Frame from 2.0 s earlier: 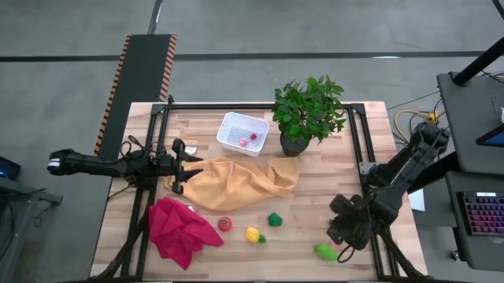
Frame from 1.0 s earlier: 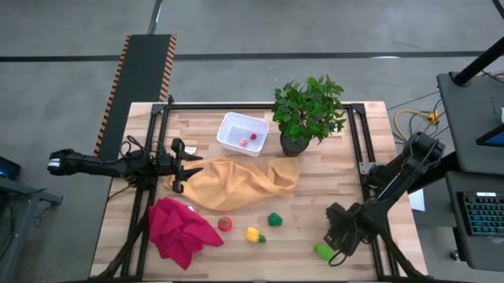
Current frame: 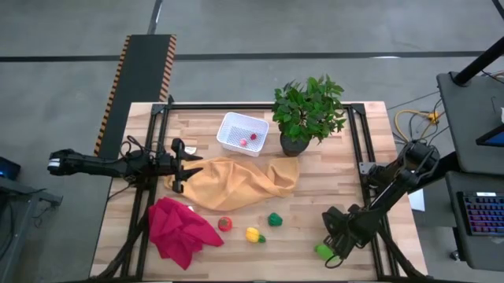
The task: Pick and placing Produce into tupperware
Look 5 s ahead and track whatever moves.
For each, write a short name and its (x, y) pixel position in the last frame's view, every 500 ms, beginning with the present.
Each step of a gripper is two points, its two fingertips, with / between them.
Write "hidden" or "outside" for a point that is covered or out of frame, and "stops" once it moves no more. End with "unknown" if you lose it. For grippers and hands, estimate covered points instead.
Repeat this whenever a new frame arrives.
purple toy eggplant: hidden hidden hidden (282, 185) (273, 162) (260, 150) (251, 142) (249, 139) (250, 141) stops
robot's right gripper: (336, 232)/(340, 227) (332, 229)/(336, 224) (306, 213)/(309, 208) (278, 186)/(280, 181) (267, 159)/(270, 155) (256, 152)/(260, 148) (247, 141)/(251, 138) (247, 139)/(251, 136) (248, 139)/(254, 134) (245, 146)/(252, 139) (265, 181)/(269, 171)

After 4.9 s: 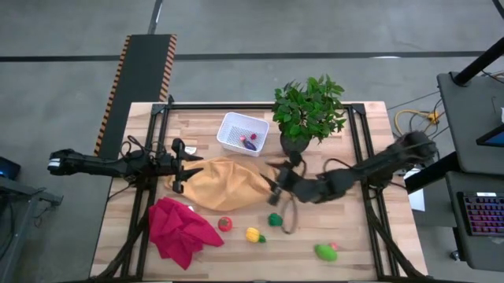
dark green toy pepper: (275, 220) (275, 220) (275, 220) (275, 220) (274, 220) (273, 219) (266, 209) (255, 176) (253, 145) (253, 136) hidden
robot's right gripper: (260, 173)/(265, 164) (271, 214)/(273, 196) (275, 225)/(277, 208) (273, 229)/(276, 212) (273, 227)/(275, 214) (273, 224)/(274, 215) (265, 215)/(267, 206) (250, 181)/(254, 173) (250, 144)/(255, 137) (250, 139)/(255, 133) (249, 139)/(257, 130)

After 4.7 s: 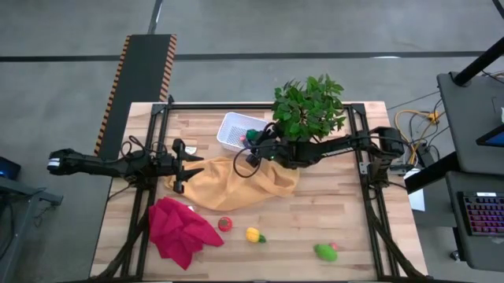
robot's right gripper: (249, 139)/(256, 132) (249, 139)/(257, 130) (249, 139)/(257, 130) (246, 144)/(256, 132) (241, 175)/(248, 161) (280, 218)/(283, 203) (320, 249)/(323, 236) (331, 256)/(337, 243) (325, 262)/(332, 246) (324, 258)/(331, 242) (325, 254)/(330, 242)

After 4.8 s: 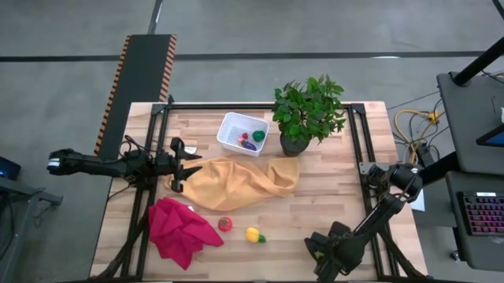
light green toy cucumber: (324, 252) hidden hidden (275, 202) (261, 173) (251, 141) (246, 134) (245, 140) stops
round pink toy fruit: (240, 139) (240, 139) (240, 139) (240, 139) (240, 139) hidden hidden (229, 134) stops
robot's right gripper: (325, 256)/(330, 241) (326, 251)/(329, 242) (319, 246)/(323, 237) (282, 211)/(287, 203) (252, 172)/(258, 165) (246, 134)/(251, 129) (242, 135)/(247, 131) (227, 155)/(233, 147) (246, 200)/(250, 189) (300, 221)/(306, 212) (331, 242)/(340, 238)

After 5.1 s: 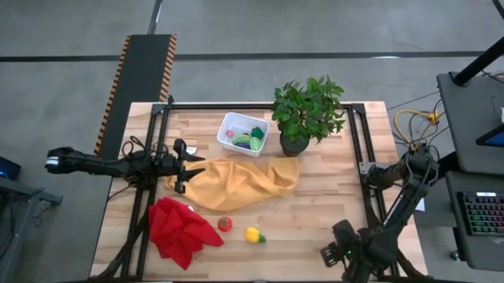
small salmon-pink produce piece: hidden hidden hidden hidden hidden hidden (289, 208) (269, 167) (260, 141) (252, 137) (247, 138)
robot's right gripper: (331, 247)/(339, 243) (331, 247)/(340, 243) (336, 248)/(345, 244) (339, 250)/(348, 246) (342, 251)/(347, 249) (322, 239)/(324, 237) (288, 208)/(290, 206) (268, 166)/(270, 164) (259, 141)/(262, 140) (251, 136)/(254, 134) (246, 139)/(248, 137)

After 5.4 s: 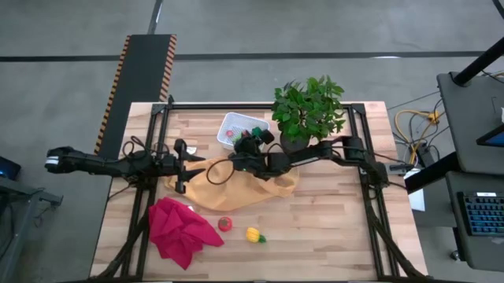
robot's right gripper: (243, 133)/(245, 131) (241, 134)/(247, 129) (233, 150)/(241, 143) (251, 205)/(256, 196) (288, 258)/(287, 254) (281, 203)/(281, 203) (311, 190)/(311, 190) (316, 170)/(316, 170) (314, 160)/(314, 160) (320, 163)/(320, 163) (324, 164)/(324, 164)

